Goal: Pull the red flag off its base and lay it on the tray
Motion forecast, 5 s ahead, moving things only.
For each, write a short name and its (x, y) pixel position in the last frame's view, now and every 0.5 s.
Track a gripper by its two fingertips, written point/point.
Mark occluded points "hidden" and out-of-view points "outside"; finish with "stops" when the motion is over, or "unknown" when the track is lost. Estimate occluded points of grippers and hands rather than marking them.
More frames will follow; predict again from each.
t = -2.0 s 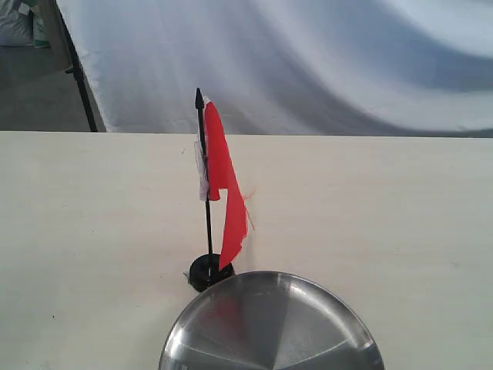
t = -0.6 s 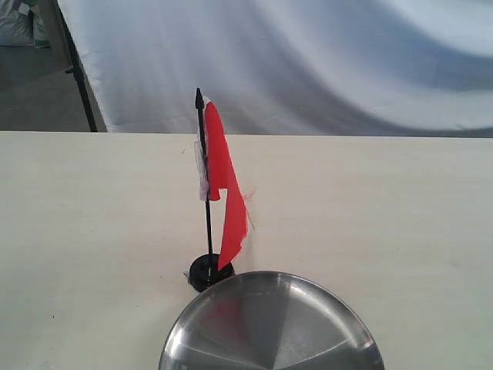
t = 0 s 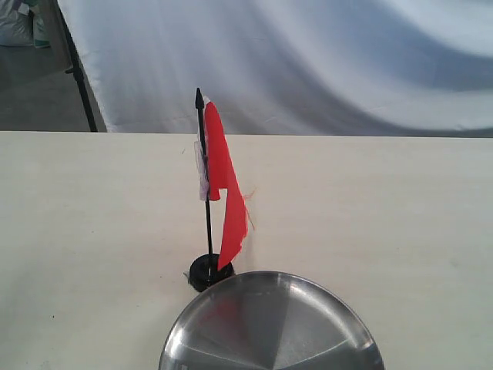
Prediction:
red flag on black pole: (222, 183) (222, 183) (222, 183) (222, 183) (222, 183) (222, 183) (222, 183) (222, 183) (222, 183) (220, 181) (215, 168)
robot's left gripper: outside outside outside outside outside outside (129, 71)/(129, 71) (171, 158)/(175, 161) (188, 147)/(223, 171) (189, 166)/(221, 188) (186, 161)/(218, 183)

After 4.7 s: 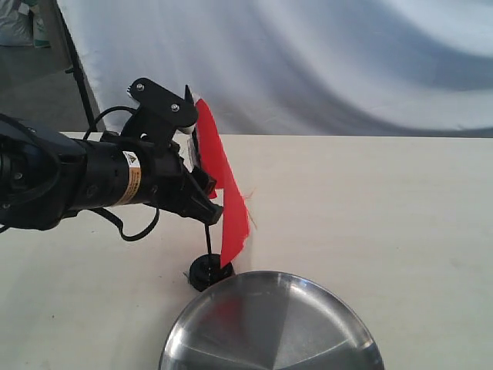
red flag on black pole: (219, 180) (212, 160) (205, 139) (202, 132) (228, 214) (254, 297) (269, 305) (279, 312) stops
robot's left gripper: (185, 167)/(216, 188) (197, 168)/(211, 178) (211, 170)/(214, 173) (214, 88)/(217, 90) (275, 188)/(279, 189) (252, 307)/(255, 308) (277, 298)/(279, 298) (272, 333)/(274, 332) (268, 334)/(277, 331) (255, 342)/(288, 329) (266, 336)/(278, 331)

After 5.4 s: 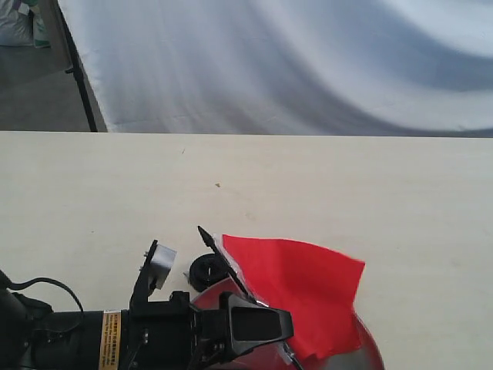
red flag on black pole: (289, 299) (280, 308) (283, 305) (288, 300) (295, 293) (294, 302) (301, 290) (277, 351) stops
robot's left gripper: (255, 340)/(293, 325) (268, 335)/(277, 331) (257, 341)/(294, 332) (266, 353)/(303, 355) (292, 324)/(327, 298) (288, 320)/(328, 306) (266, 303)/(314, 292) (284, 298)/(329, 297) (299, 291)/(340, 307) outside (305, 263)/(313, 267)

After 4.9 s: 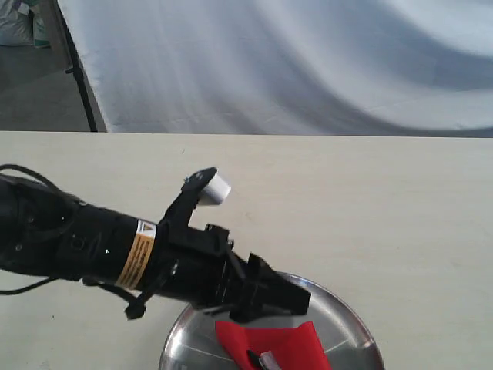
robot's left gripper: (283, 291)/(313, 306) (260, 98)/(260, 98) (57, 35)/(57, 35) outside (33, 267)/(33, 267) (47, 318)/(47, 318) (1, 230)/(1, 230) (7, 232)/(7, 232) outside outside outside

